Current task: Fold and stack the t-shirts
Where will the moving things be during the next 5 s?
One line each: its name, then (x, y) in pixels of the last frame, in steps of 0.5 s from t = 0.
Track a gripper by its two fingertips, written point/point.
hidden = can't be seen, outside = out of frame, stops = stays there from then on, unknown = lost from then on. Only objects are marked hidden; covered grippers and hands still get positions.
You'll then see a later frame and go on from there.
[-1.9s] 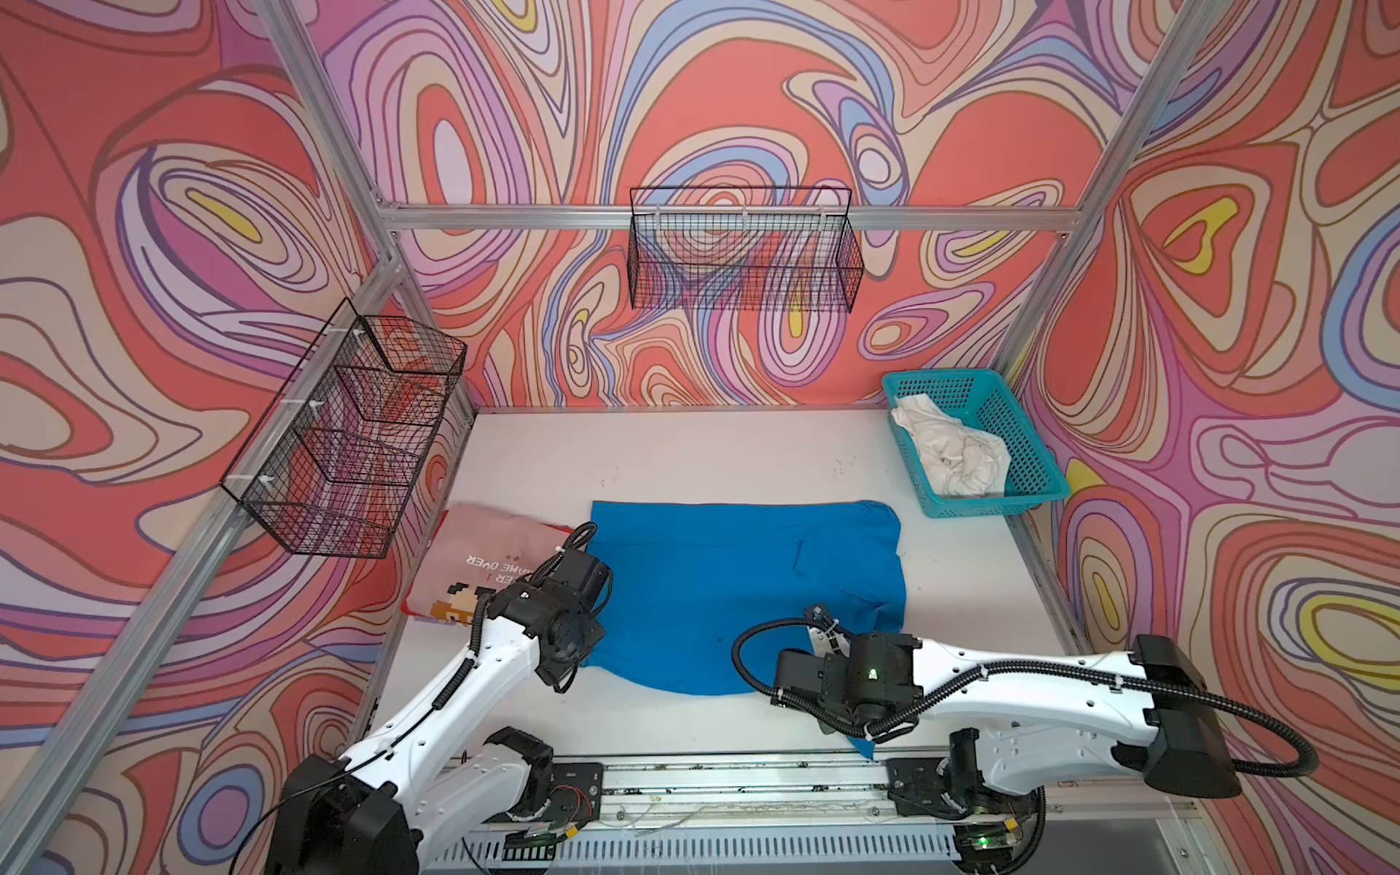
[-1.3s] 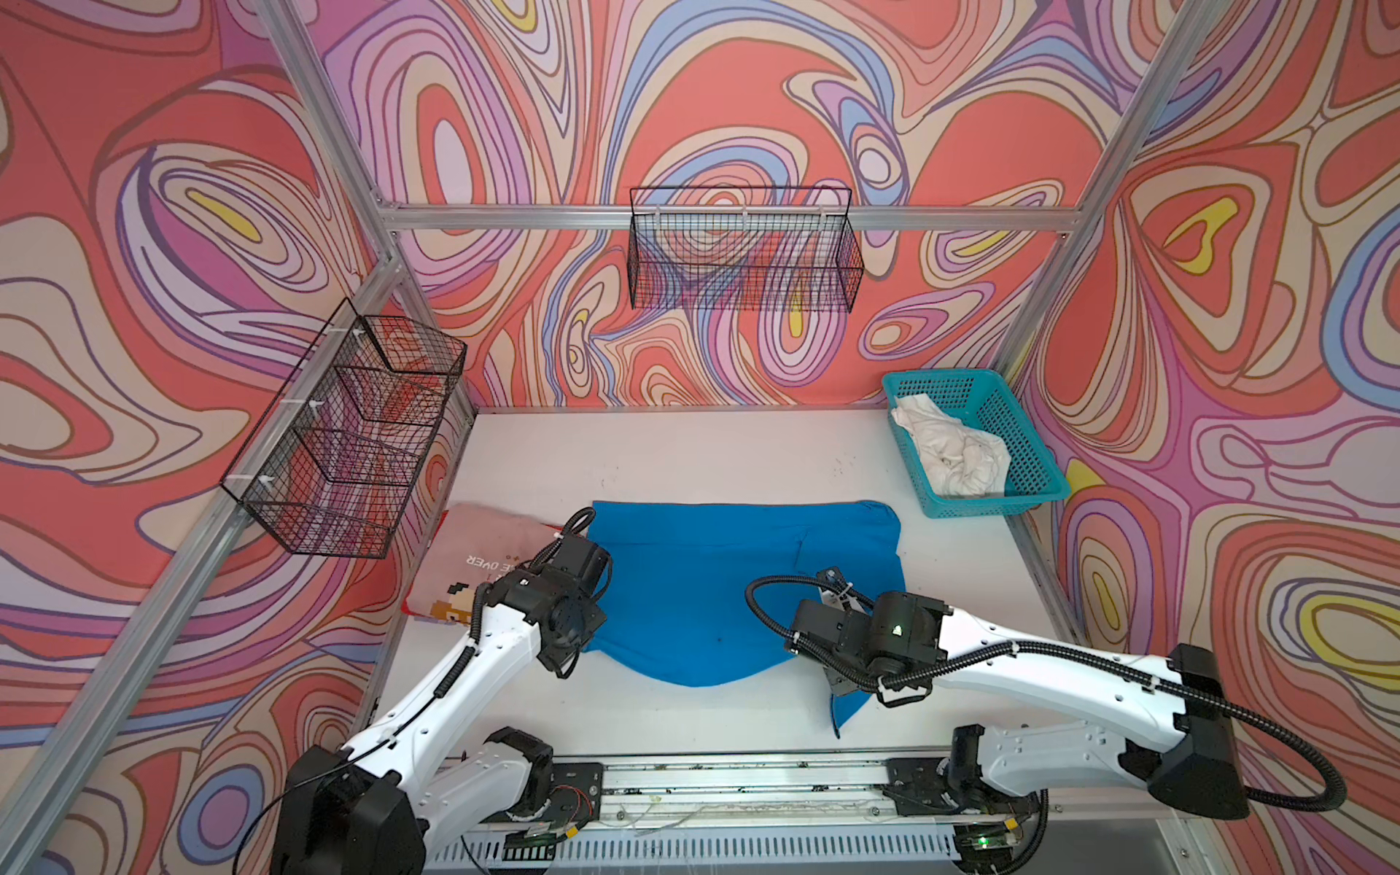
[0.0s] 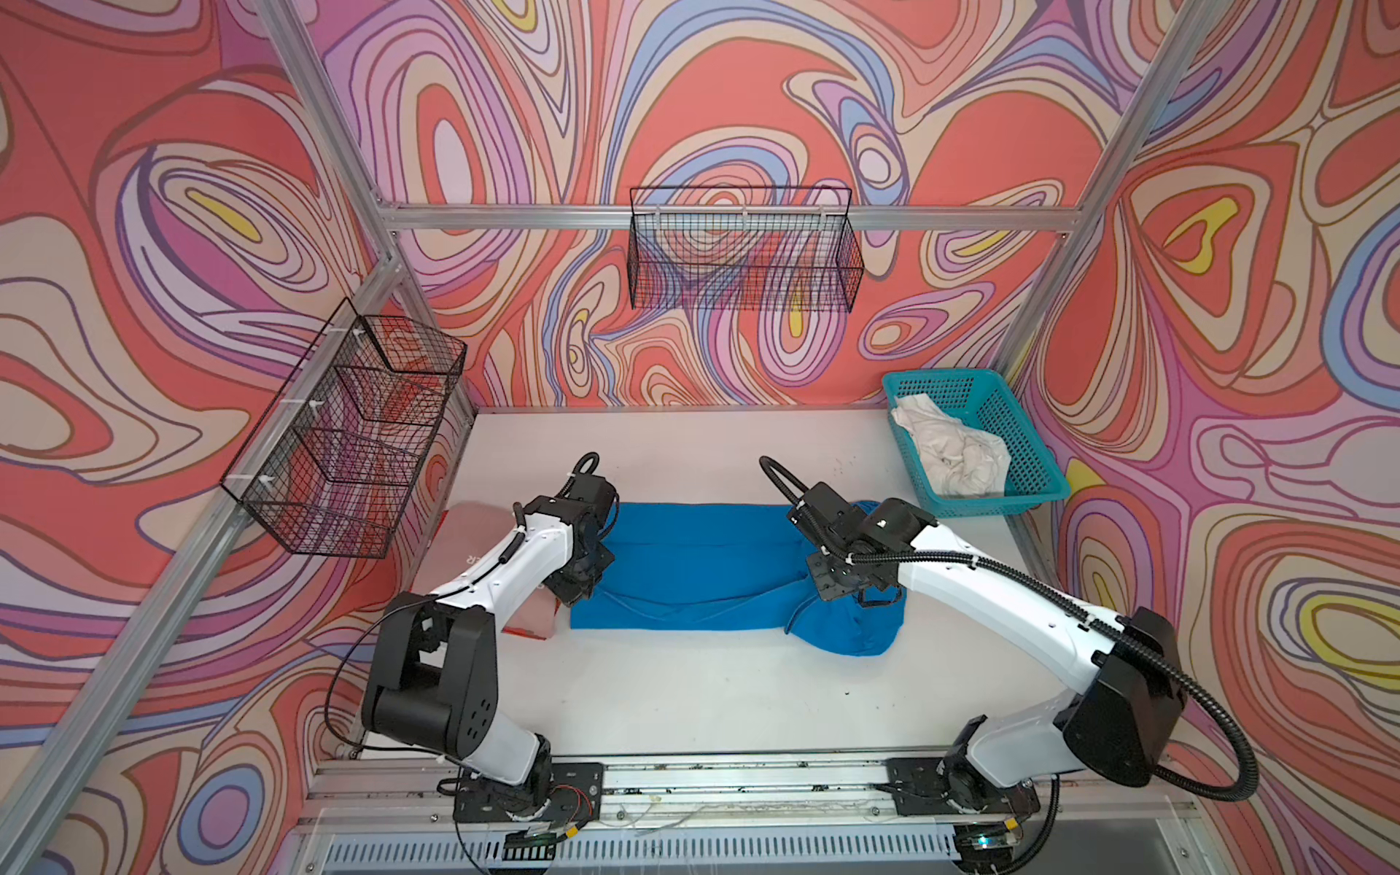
robot's left gripper: (581, 587)/(581, 586) (585, 577)/(586, 577) (585, 571)/(585, 571) (572, 576)/(598, 553) (567, 576)/(600, 544) (567, 601)/(602, 570) (560, 583)/(605, 549) (528, 583)/(578, 550) stops
robot's right gripper: (839, 573)/(839, 573) (836, 558)/(836, 558) (837, 553)/(837, 553) (834, 552)/(834, 552) (831, 553)/(831, 553) (824, 563)/(854, 556) (789, 599)/(816, 590) (768, 605)/(790, 603) (783, 597)/(783, 597) (827, 576)/(827, 576) (888, 564)/(888, 564)

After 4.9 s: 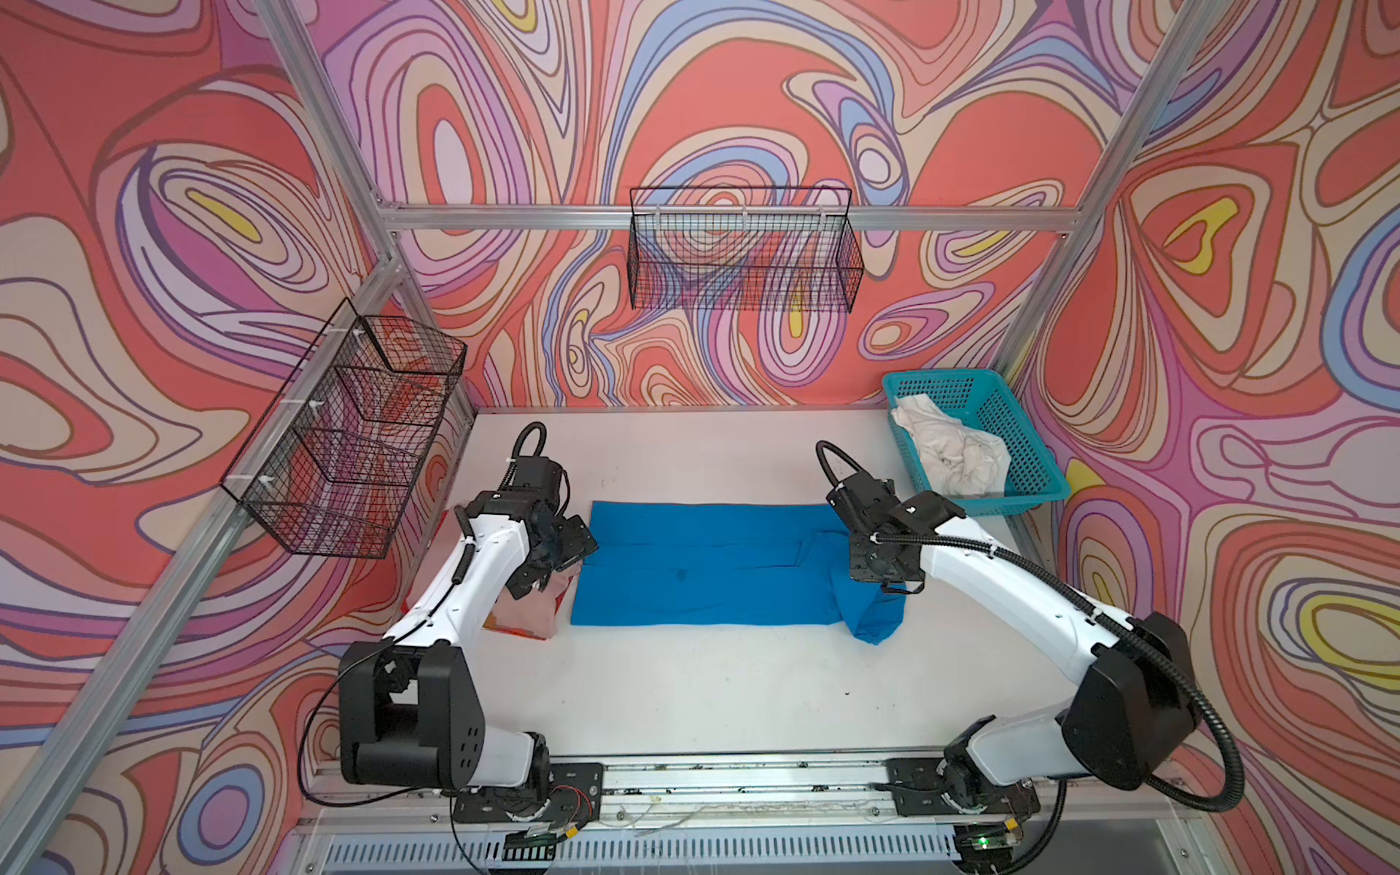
robot's left gripper: (533, 583)/(583, 551) (547, 588)/(596, 557) (563, 598)/(614, 569) (573, 610)/(622, 581) (575, 621)/(624, 592) (575, 626)/(624, 597) stops
robot's right gripper: (883, 565)/(883, 565) (896, 547)/(896, 547) (878, 522)/(878, 522) (873, 523)/(873, 523) (875, 528)/(875, 528) (881, 531)/(918, 533) (897, 629)/(916, 636) (891, 629)/(899, 633) (913, 626)/(918, 629) (890, 609)/(906, 620) (893, 616)/(899, 619)

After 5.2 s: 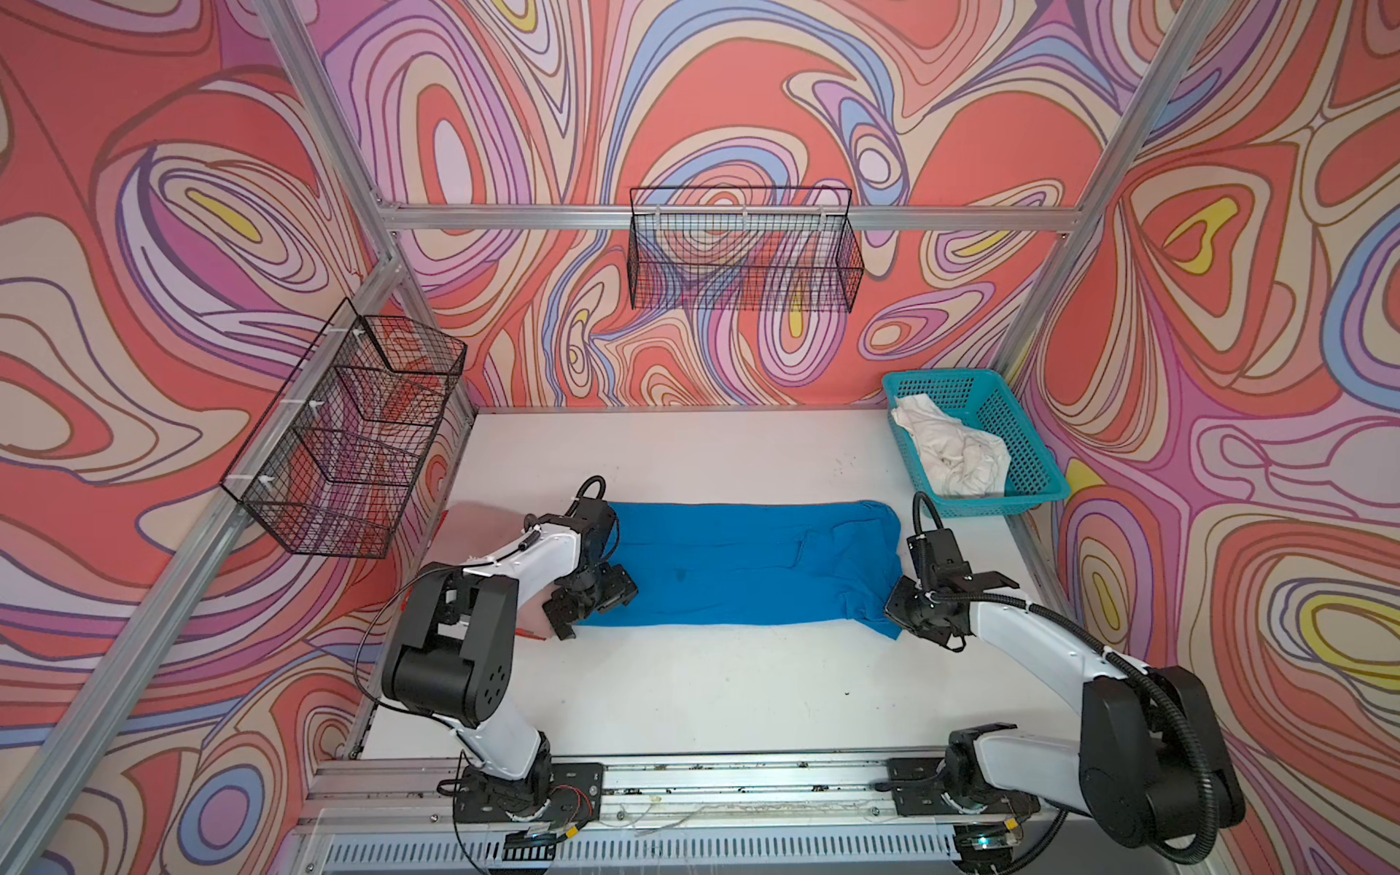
robot's right gripper: (900, 616)/(900, 616) (917, 589)/(917, 589) (902, 601)/(923, 614) (898, 631)/(906, 637) (902, 623)/(902, 623) (916, 602)/(916, 602) (925, 595)/(925, 595) (940, 601)/(940, 601) (951, 590)/(954, 591) (880, 570)/(889, 574) (886, 590)/(905, 603)

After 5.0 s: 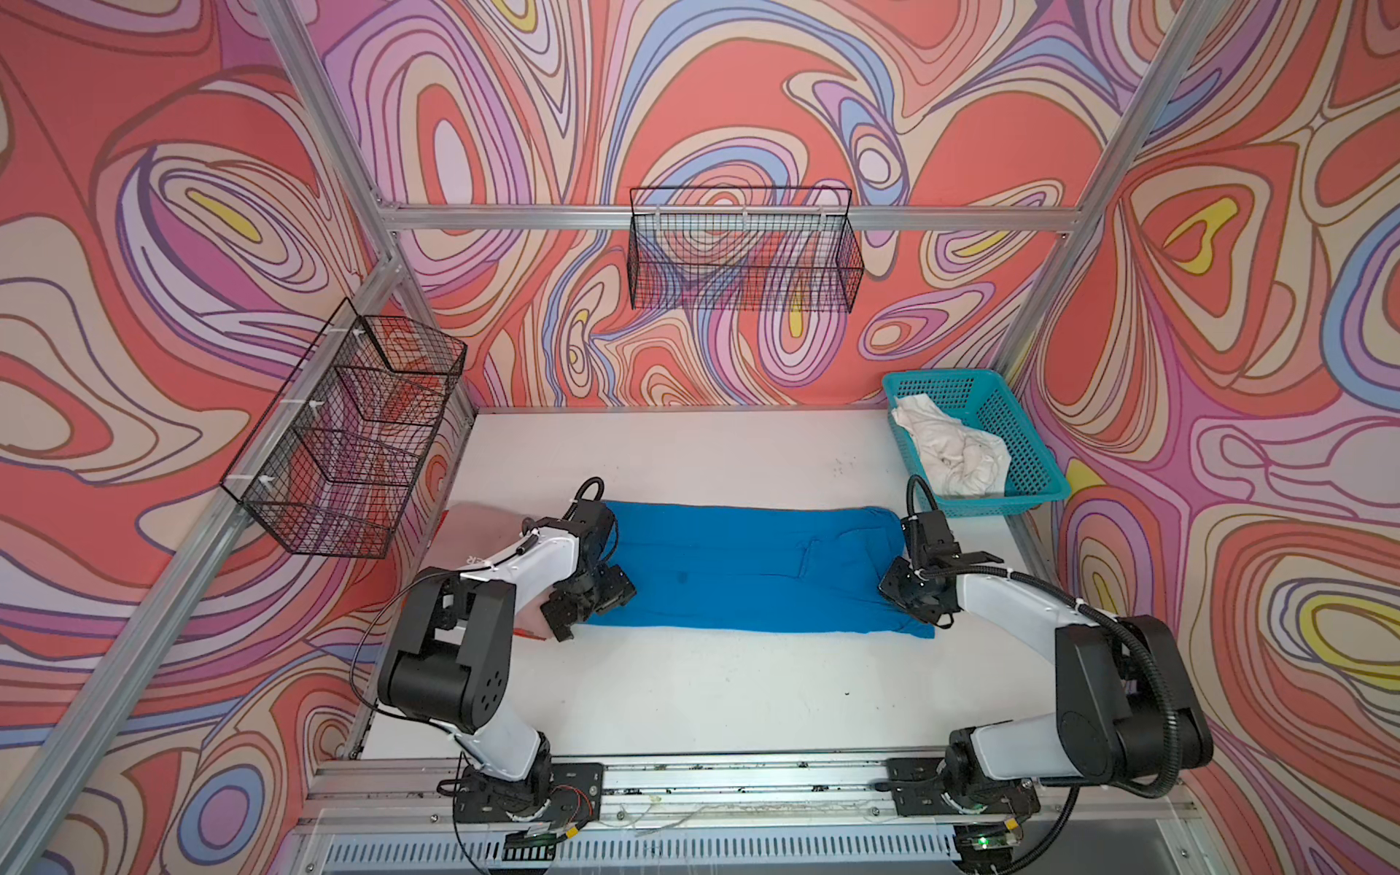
blue t-shirt: (748, 569) (748, 571) (749, 569) (751, 566) (745, 581) (739, 595) (738, 596) (737, 598) (742, 602) stops
robot's left gripper: (574, 635)/(621, 605) (582, 602)/(630, 572) (594, 564)/(642, 542) (607, 602)/(656, 581) (629, 667)/(682, 646) (657, 703)/(710, 674) (633, 643)/(687, 610) (555, 632)/(610, 599) (557, 646)/(612, 613) (582, 669)/(634, 634) (598, 679)/(643, 652)
robot's right gripper: (886, 590)/(905, 603) (872, 538)/(890, 551) (856, 558)/(871, 568) (853, 529)/(870, 539) (810, 490)/(828, 497) (781, 485)/(802, 488) (799, 505)/(823, 511) (720, 634)/(742, 635) (735, 655)/(758, 656) (823, 638)/(848, 642) (833, 566)/(853, 575)

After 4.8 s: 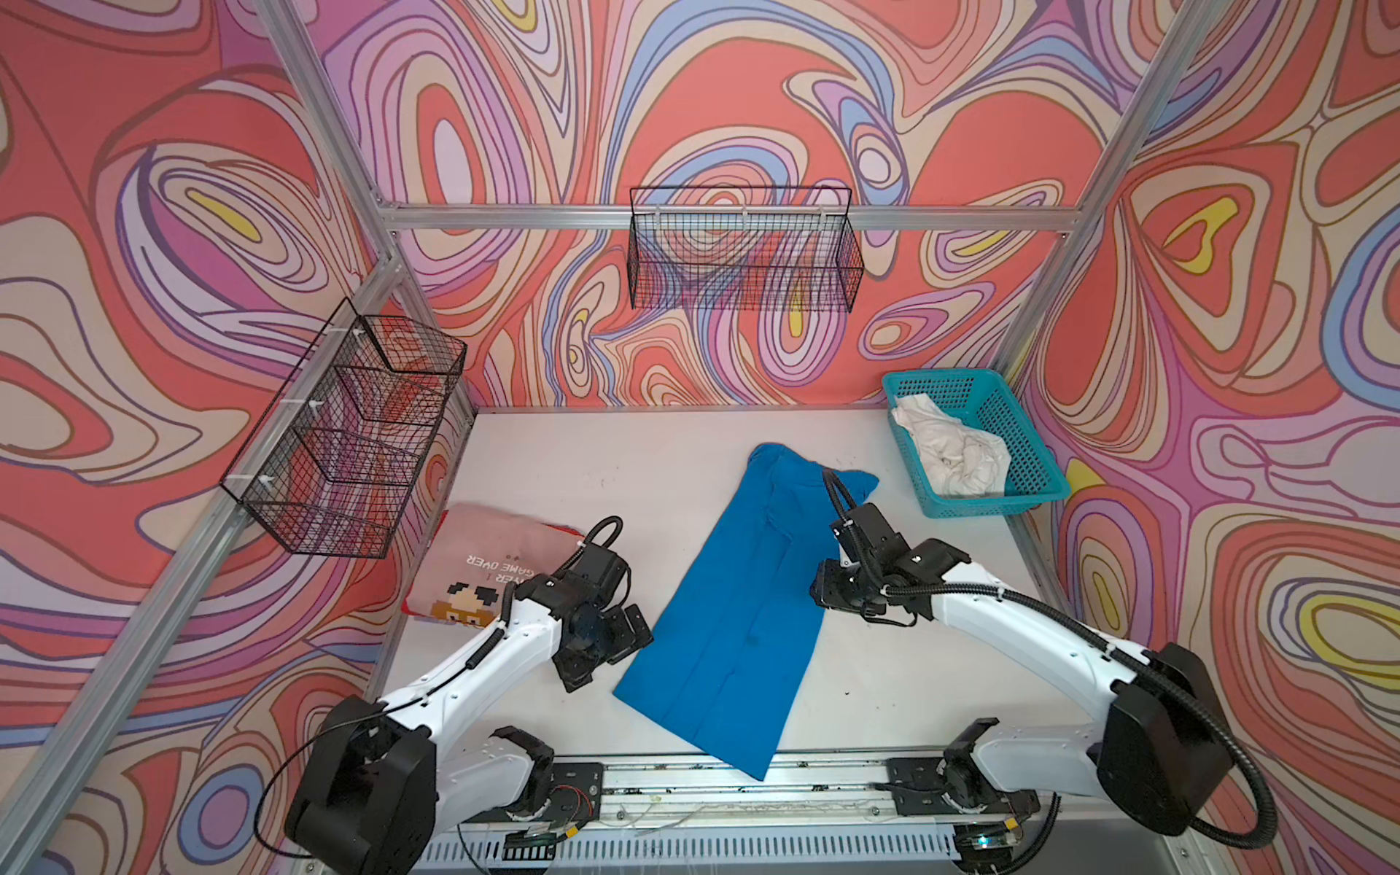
robot's left gripper: (593, 676)/(644, 644) (613, 674)/(647, 656) (623, 679)/(647, 665) (663, 687)/(688, 674) (689, 693)/(717, 679) (674, 718)/(702, 704) (658, 720)/(699, 699) (625, 709)/(671, 688) (642, 702)/(674, 689) (667, 698)/(685, 690) (674, 698)/(679, 696)
robot's right gripper: (813, 590)/(836, 595) (824, 518)/(842, 527) (803, 500)/(819, 508) (775, 483)/(792, 488) (789, 479)/(814, 484) (808, 615)/(835, 619) (800, 694)/(830, 700) (806, 717)/(835, 723) (806, 724)/(828, 730) (803, 723)/(818, 727) (807, 724)/(811, 725)

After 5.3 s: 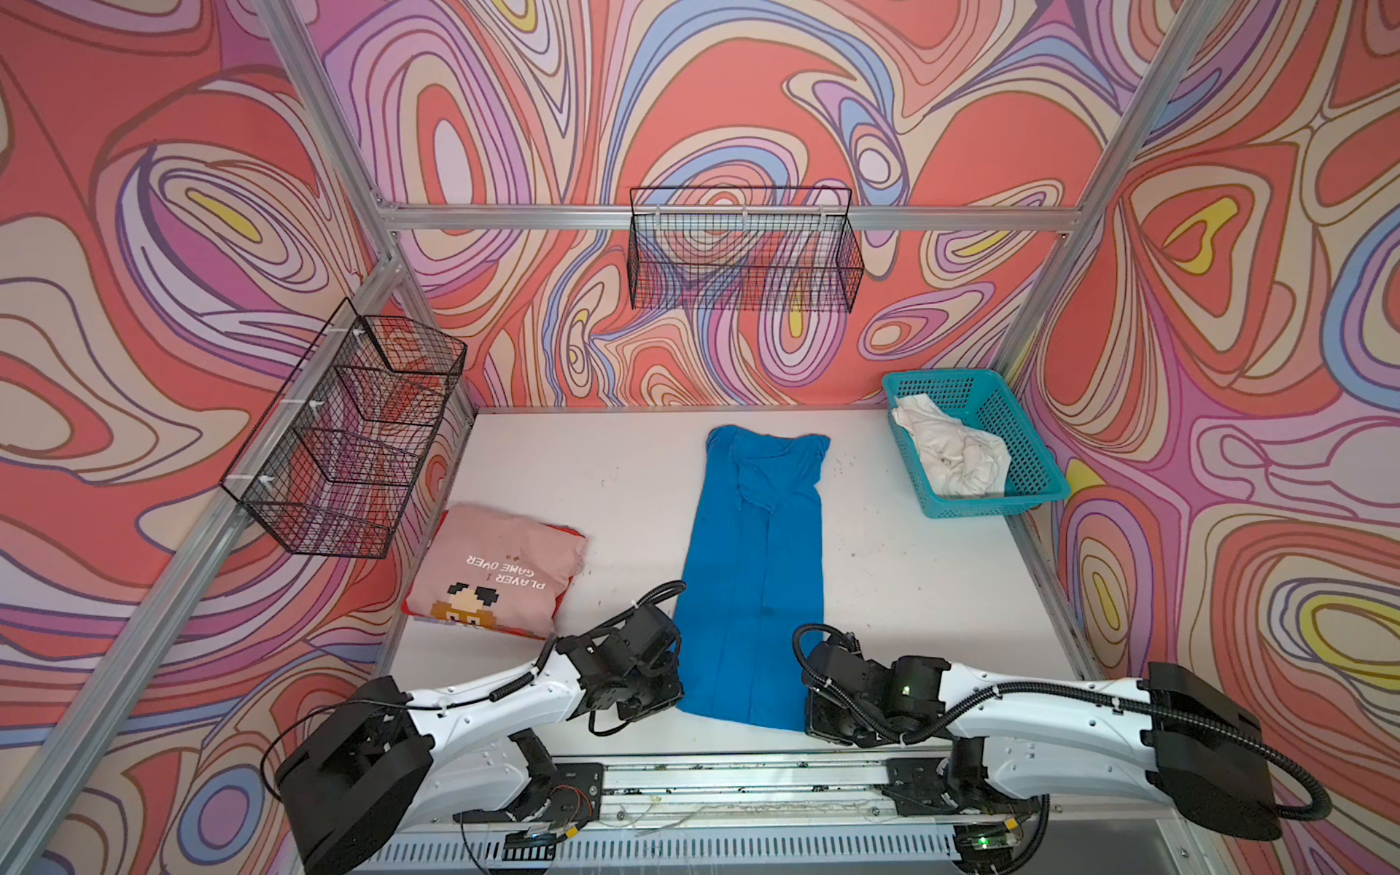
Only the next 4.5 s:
blue t-shirt: (755, 582) (755, 582) (751, 574) (755, 548) (755, 532) stops
robot's left gripper: (676, 698)/(678, 697) (675, 699)/(676, 699) (668, 701)/(670, 700) (691, 633)/(692, 633) (705, 570)/(707, 570) (714, 537)/(715, 537) (716, 525)/(717, 524) (713, 525)/(715, 524) (702, 508)/(717, 499) (680, 505)/(710, 486)
robot's right gripper: (809, 724)/(809, 724) (808, 724)/(808, 724) (807, 711)/(807, 711) (809, 644)/(809, 644) (816, 587)/(816, 587) (819, 553)/(819, 553) (816, 540)/(816, 540) (817, 541)/(817, 541) (808, 532)/(817, 538) (803, 504)/(821, 516)

